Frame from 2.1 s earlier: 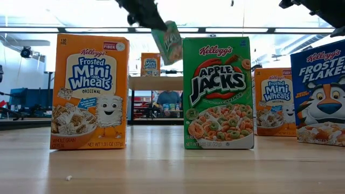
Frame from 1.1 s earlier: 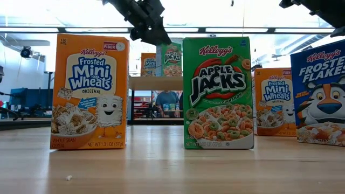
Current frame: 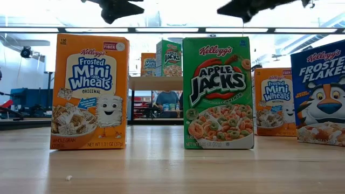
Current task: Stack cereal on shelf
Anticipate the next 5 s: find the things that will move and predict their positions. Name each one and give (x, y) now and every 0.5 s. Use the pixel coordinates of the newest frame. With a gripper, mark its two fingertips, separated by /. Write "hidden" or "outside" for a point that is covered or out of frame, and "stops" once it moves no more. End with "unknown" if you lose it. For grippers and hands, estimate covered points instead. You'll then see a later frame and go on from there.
green Apple Jacks box: (169, 58) (169, 58) (169, 58) (169, 58) (169, 58) (171, 58) (174, 59) (181, 63) (183, 65) stops
robot's left gripper: (141, 10)/outside (129, 14)/(127, 2) (126, 16)/(124, 5) stops
robot's right gripper: (215, 13)/(215, 13) (191, 28)/(191, 28) (176, 31)/(176, 31) (175, 35)/(174, 40) (172, 44)/(170, 50) (170, 47)/(169, 53) (171, 47)/(171, 51) (181, 53)/(182, 57) (182, 57)/(183, 61) (181, 56)/(183, 62) (182, 45)/(185, 52)

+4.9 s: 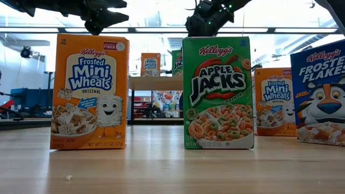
robot's right gripper: (182, 49)/(185, 56) (181, 29)/(183, 38) (189, 53)/(190, 54) (188, 71)/(188, 71) (183, 72)/(183, 72) (185, 75)/(185, 74) (181, 74)/(181, 74) (182, 76)/(182, 76) (183, 76)/(184, 76) (182, 48)/(182, 49) (208, 30)/(209, 37)

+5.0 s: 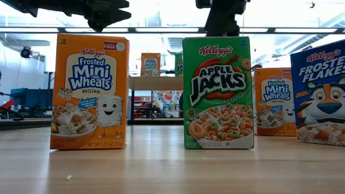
orange Mini Wheats box: (275, 102) (275, 102) (275, 102) (275, 102) (265, 95) (220, 62) (174, 29) (169, 50) (165, 56) stops
robot's left gripper: (129, 14)/(127, 5) (129, 16)/(127, 5) (131, 20)/(129, 9) (131, 20)/(129, 9) (131, 20)/(129, 9) (128, 7)/outside (120, 2)/outside (120, 5)/outside stops
robot's right gripper: (208, 30)/(209, 37) (263, 42)/(258, 57) (278, 59)/(268, 67) (275, 76)/(267, 81) (271, 81)/(266, 84) (220, 25)/(218, 31) (180, 19)/(181, 23) (174, 43)/(176, 45) (170, 44)/(172, 46) (172, 27)/(176, 32) (188, 38)/(189, 39)

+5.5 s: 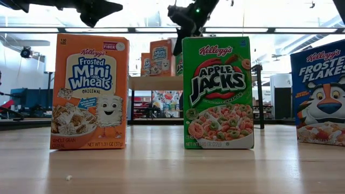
orange Mini Wheats box: (162, 58) (156, 59) (151, 60) stops
robot's left gripper: (121, 6)/outside (121, 6)/outside (121, 6)/outside (121, 6)/outside (126, 17)/(125, 7) (129, 28)/(131, 27) (131, 51)/(131, 51) (136, 52)/(136, 52) (133, 51)/(133, 51) (137, 42)/(137, 42) (139, 51)/(139, 51)
robot's right gripper: (175, 55)/(175, 55) (164, 47)/(164, 47) (158, 50)/(158, 50) (161, 49)/(161, 49) (173, 47)/(173, 47) (193, 38)/(193, 38) (198, 31)/(198, 31) (198, 33)/(198, 33) (198, 35)/(198, 35) (194, 34)/(194, 34) (171, 52)/(171, 52)

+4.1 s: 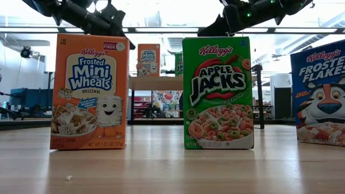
robot's left gripper: (133, 47)/(133, 47) (137, 43)/(137, 43) (139, 53)/(139, 53) (141, 68)/(141, 68) (142, 70)/(142, 70) (141, 71)/(141, 71) (140, 71)/(140, 71) (140, 71)/(140, 71) (140, 71)/(140, 71) (140, 71)/(140, 71) (139, 50)/(139, 50)
robot's right gripper: (197, 35)/(197, 35) (191, 38)/(191, 38) (165, 55)/(165, 55) (156, 68)/(156, 68) (158, 69)/(158, 69) (158, 69)/(158, 69) (157, 68)/(157, 68) (157, 66)/(157, 66) (157, 66)/(157, 66) (157, 66)/(157, 66) (161, 54)/(161, 54)

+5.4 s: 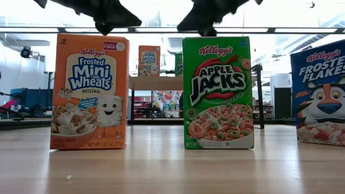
green Apple Jacks box: (218, 93) (218, 93) (218, 93) (218, 93) (218, 93) (218, 93) (219, 91) (215, 75) (202, 28) (190, 31) (188, 49)
robot's left gripper: (139, 22)/(139, 22) (135, 15)/(135, 15) (135, 19)/(135, 19) (135, 18)/(135, 18) (136, 16)/(136, 16) (136, 16)/(136, 16) (136, 16)/(136, 16) (131, 2)/(131, 2) outside outside (127, 1)/(127, 1)
robot's right gripper: (178, 27)/(178, 27) outside (238, 8)/(238, 8) (236, 17)/(235, 24) (228, 19)/(218, 50) (223, 34)/(216, 57) (227, 67)/(218, 79) (219, 44)/(213, 55) (207, 5)/(205, 16) (193, 24)/(192, 27) (189, 47)/(189, 49)

